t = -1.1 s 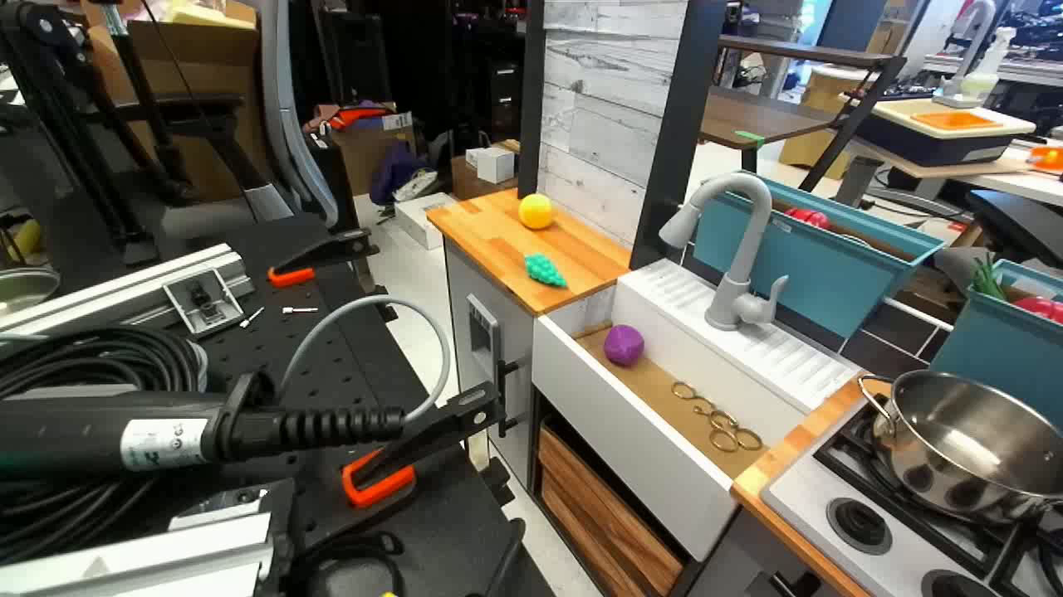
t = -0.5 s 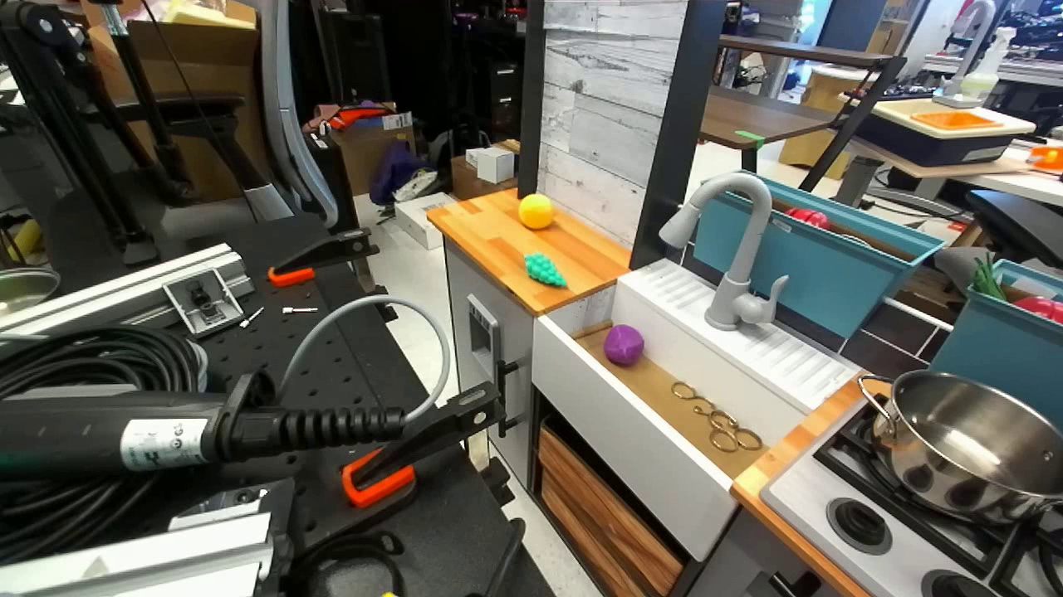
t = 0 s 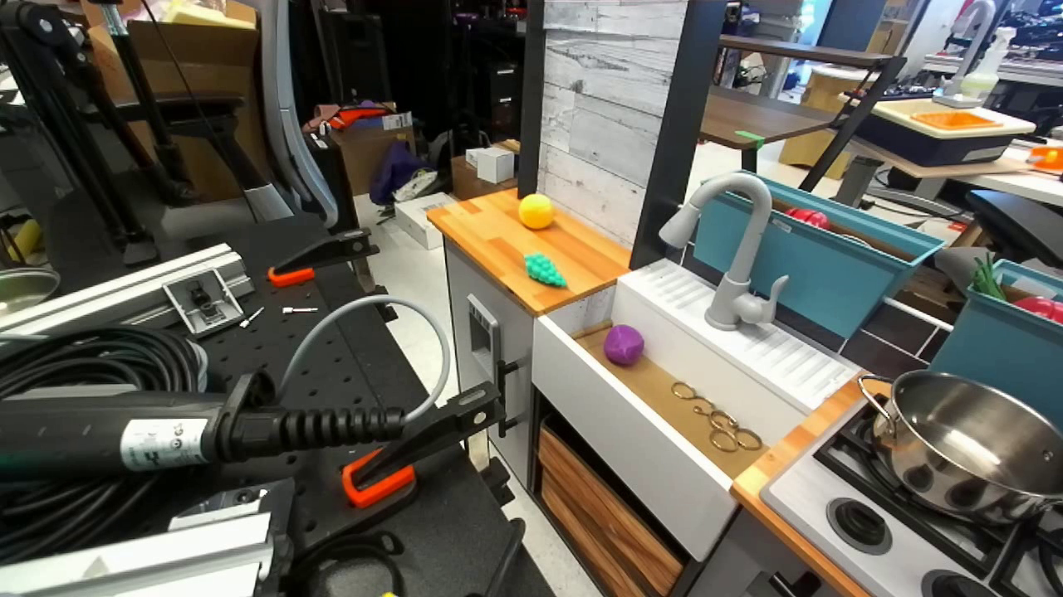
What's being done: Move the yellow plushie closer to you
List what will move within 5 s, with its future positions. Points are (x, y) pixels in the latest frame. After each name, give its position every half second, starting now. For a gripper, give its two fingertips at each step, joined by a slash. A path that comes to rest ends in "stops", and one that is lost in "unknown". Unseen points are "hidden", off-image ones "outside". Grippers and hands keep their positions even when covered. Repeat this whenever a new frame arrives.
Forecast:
yellow plush ball: (535, 211) (535, 211) (535, 211) (535, 211) (535, 211) (535, 211) (534, 210) (535, 205) (530, 200) (515, 202) (500, 215)
gripper: outside outside outside (455, 122)/(437, 104) (508, 167)/(497, 143) (541, 190)/(528, 166) (541, 212)/(529, 188) (541, 219)/(534, 208) (541, 206)/(539, 200) (520, 214)/(519, 208) (497, 230)/(496, 224)

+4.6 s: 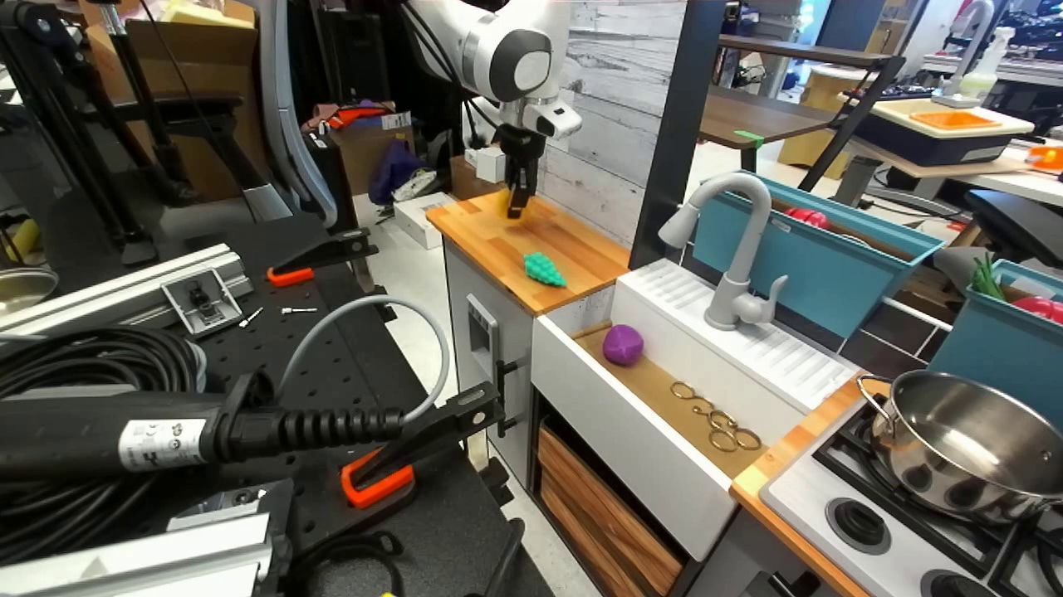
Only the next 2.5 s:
yellow plush ball: (512, 202) (498, 218) (494, 229) (491, 240) stops
gripper: (514, 218)/(512, 212) (499, 233)/(498, 227) (501, 251)/(500, 245) (498, 250)/(495, 231) (504, 213)/(498, 190) (462, 151)/(449, 132)

